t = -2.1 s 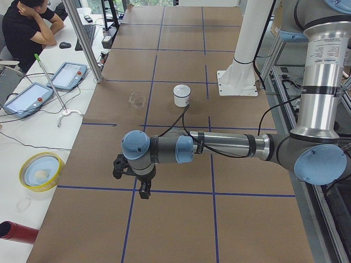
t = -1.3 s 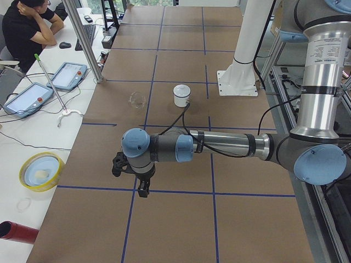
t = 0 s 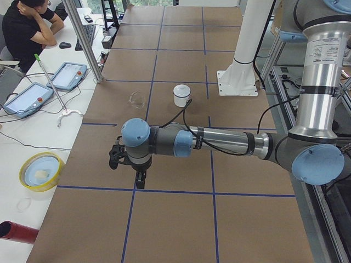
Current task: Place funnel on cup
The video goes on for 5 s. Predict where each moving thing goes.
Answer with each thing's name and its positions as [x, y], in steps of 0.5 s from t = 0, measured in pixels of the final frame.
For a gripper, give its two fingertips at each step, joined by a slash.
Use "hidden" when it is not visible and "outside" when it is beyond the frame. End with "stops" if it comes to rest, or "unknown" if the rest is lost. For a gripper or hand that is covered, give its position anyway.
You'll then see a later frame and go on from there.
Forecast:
robot's left gripper: [142, 182]/[144, 162] [148, 147]/[147, 130] [162, 111]/[158, 98] [171, 94]/[165, 84] [179, 91]/[173, 83] [181, 90]/[176, 82] [182, 90]/[178, 83] [184, 91]/[179, 84] [184, 91]/[180, 85] [183, 88]/[180, 85] [180, 81]/[178, 77]

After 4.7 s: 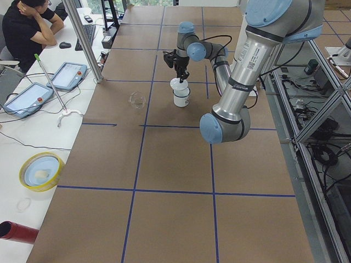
white round lid: [179, 84] [179, 87] [187, 99] [194, 110] [194, 113] [195, 116] stops
robot's left gripper: [181, 84]/[179, 81] [181, 85]/[179, 81] [189, 101]/[186, 98] [196, 109]/[193, 105] [197, 113]/[194, 109] [197, 115]/[194, 112] [199, 116]/[191, 108] [177, 108]/[169, 98] [154, 103]/[145, 92] [141, 99]/[131, 89] [138, 101]/[129, 91]

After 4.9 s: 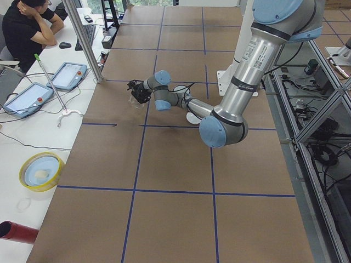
clear glass funnel: [137, 100] [137, 100] [137, 100] [137, 100] [137, 100] [136, 98] [133, 94] [137, 85] [153, 79] [175, 79] [182, 82]
robot's left gripper: [139, 101]/[129, 90] [137, 100]/[129, 90] [136, 100]/[128, 91] [133, 98]/[129, 92] [133, 98]/[129, 94] [131, 97]/[130, 95] [129, 89]/[129, 89] [133, 75]/[133, 75] [152, 72]/[151, 72] [170, 75]/[169, 75] [175, 78]/[175, 78]

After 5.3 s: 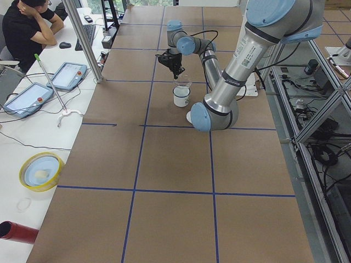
clear glass funnel: [183, 82] [183, 85] [183, 86] [183, 87] stops
robot's left gripper: [177, 80]/[177, 79] [178, 81]/[177, 81] [178, 84]/[178, 84] [180, 85]/[179, 85] [180, 85]/[179, 85] stops

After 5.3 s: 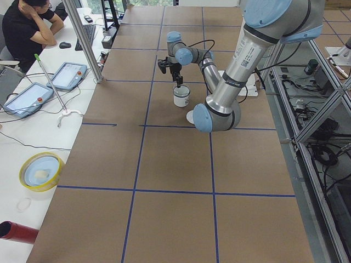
robot's left gripper: [179, 88]/[176, 83] [171, 86]/[167, 77] [153, 95]/[152, 84] [136, 134]/[141, 120] [142, 171]/[146, 153] [158, 193]/[161, 172] [162, 197]/[163, 176] stops

